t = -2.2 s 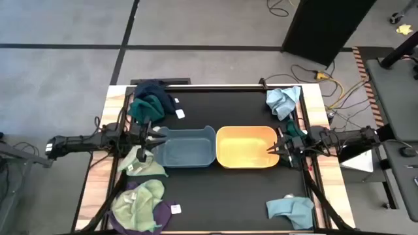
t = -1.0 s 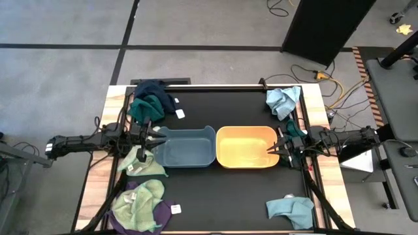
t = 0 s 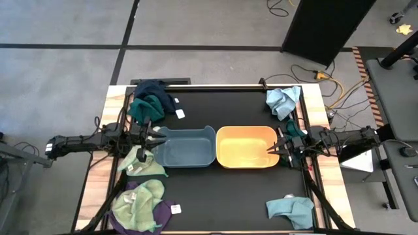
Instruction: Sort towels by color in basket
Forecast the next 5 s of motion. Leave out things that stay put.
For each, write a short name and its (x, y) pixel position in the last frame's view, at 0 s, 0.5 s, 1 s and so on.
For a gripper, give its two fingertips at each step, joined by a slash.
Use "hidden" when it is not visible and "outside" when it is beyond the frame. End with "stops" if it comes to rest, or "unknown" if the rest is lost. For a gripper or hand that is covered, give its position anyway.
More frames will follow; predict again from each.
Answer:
light green towel: (143, 157) (143, 157) (143, 157) (143, 157) (143, 157) (143, 157) (143, 157) (144, 156) (145, 153) (159, 135) (164, 140)
left gripper: (166, 141)/(167, 136) (162, 137)/(163, 133) (154, 133)/(156, 128) (142, 138)/(146, 130) (143, 149)/(148, 137) (144, 149)/(150, 136) (145, 144)/(148, 136) (145, 141)/(146, 138) (145, 139)/(147, 136) (151, 120)/(152, 117) (155, 123)/(157, 120)

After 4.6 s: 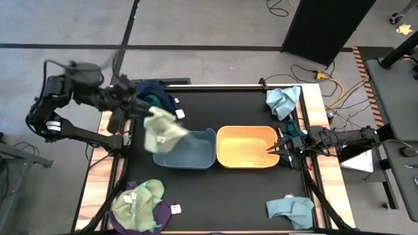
light green towel: (163, 131) (164, 143) (175, 142) (178, 147) stops
left gripper: (152, 116)/(153, 113) (156, 125)/(157, 122) (168, 132)/(170, 129) (170, 139)/(172, 136) (177, 143)/(179, 140) (180, 147)/(182, 143) (177, 150)/(181, 142) (174, 162)/(180, 152) (161, 181)/(170, 172) (145, 200)/(157, 192) (142, 205)/(149, 201)

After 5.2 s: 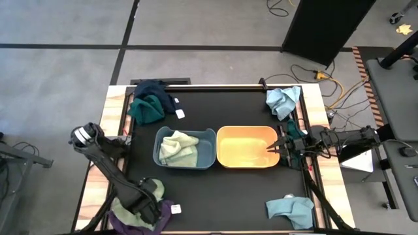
light green towel: (138, 204) (168, 188) (172, 144) (182, 132) (202, 131) (205, 129) (201, 140) (197, 144) (193, 148) stops
left gripper: (144, 204)/(147, 202) (150, 182)/(153, 180) (159, 133)/(161, 130) (183, 122)/(184, 119) (199, 117)/(200, 114) (201, 112)/(201, 109) (199, 126)/(200, 123) (199, 137)/(200, 134) (198, 145)/(200, 142) (196, 149)/(198, 144) (195, 151)/(198, 142)
right gripper: (266, 148)/(268, 151) (270, 140)/(271, 143) (276, 127)/(276, 134) (273, 123)/(272, 131) (265, 121)/(265, 125) (261, 121)/(262, 124) (259, 126)/(260, 129) (256, 139)/(257, 141) (256, 158)/(257, 162) (272, 196)/(282, 205) (279, 206)/(290, 214)

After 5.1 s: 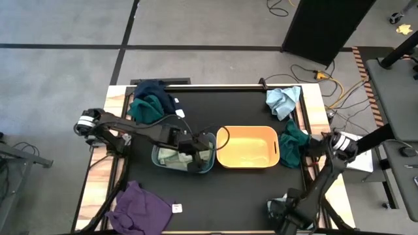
light blue towel: (291, 211) (274, 206) (246, 198) (214, 195) (209, 195) (209, 195) (210, 195) (211, 193) (207, 179) (194, 145) (200, 150)
left gripper: (195, 151)/(199, 141) (185, 148)/(189, 137) (172, 148)/(177, 136) (154, 177)/(163, 167) (161, 200)/(172, 190) (178, 207)/(188, 195) (191, 206)/(198, 196) (198, 196)/(201, 193) (192, 179)/(195, 175) (186, 143)/(188, 140) (198, 150)/(200, 146)
right gripper: (280, 207)/(291, 214) (267, 203)/(270, 206) (241, 195)/(243, 198) (213, 191)/(215, 194) (209, 194)/(213, 203) (236, 196)/(237, 208) (251, 195)/(250, 208) (257, 191)/(257, 202) (262, 183)/(263, 189) (258, 163)/(256, 177) (249, 145)/(249, 158)

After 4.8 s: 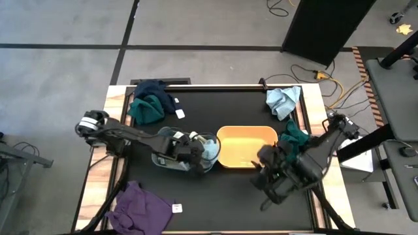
light green towel: (176, 154) (175, 152) (167, 151) (163, 150) (163, 149) (166, 149) (171, 149) (175, 149) stops
light green towel: (187, 149) (184, 147) (175, 146) (170, 145) (169, 144) (172, 143) (178, 143) (182, 143) stops
light blue towel: (202, 151) (197, 148) (187, 149) (183, 150) (184, 149) (188, 149) (194, 148) (199, 147) stops
light blue towel: (283, 102) (283, 102) (283, 102) (282, 104) (270, 102) (253, 103) (234, 107) (219, 111) stops
blue plastic basket: (184, 150) (184, 148) (177, 147) (172, 146) (172, 146) (176, 146) (181, 146) (185, 146) stops
left gripper: (198, 150)/(200, 147) (197, 149)/(199, 146) (188, 149)/(190, 145) (188, 146)/(190, 140) (189, 143)/(191, 134) (192, 138)/(194, 128) (197, 131)/(199, 120) (202, 124)/(204, 113) (207, 117)/(209, 108) (212, 110)/(214, 103) (216, 103)/(218, 99)
right gripper: (251, 161)/(252, 176) (244, 120)/(244, 132) (266, 102)/(265, 114) (277, 99)/(276, 105) (267, 95)/(266, 98) (249, 95)/(249, 99) (229, 101)/(230, 104) (216, 105)/(216, 108) (227, 103)/(228, 106) (238, 102)/(239, 104) (242, 100)/(243, 103)

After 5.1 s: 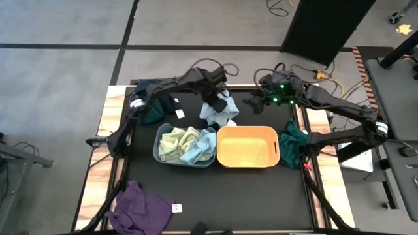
light blue towel: (219, 110) (199, 118) (175, 138) (176, 142) (178, 146) stops
dark green towel: (293, 144) (293, 144) (293, 144) (293, 144) (293, 144) (293, 144) (292, 144) (292, 144) (283, 126) (255, 121) (232, 149)
left gripper: (217, 101)/(219, 99) (190, 103)/(192, 101) (161, 124)/(163, 121) (165, 135)/(167, 132) (169, 143)/(171, 139) (169, 142)/(172, 133) (166, 134)/(170, 124) (160, 133)/(164, 122) (156, 131)/(160, 120) (152, 129)/(156, 118) (149, 127)/(153, 116)
right gripper: (242, 100)/(243, 102) (246, 98)/(246, 101) (245, 97)/(246, 100) (267, 110)/(268, 118) (285, 122)/(287, 134) (285, 132)/(288, 144) (288, 137)/(289, 145) (289, 137)/(289, 141) (278, 114)/(279, 118) (257, 102)/(258, 105) (244, 123)/(246, 127)

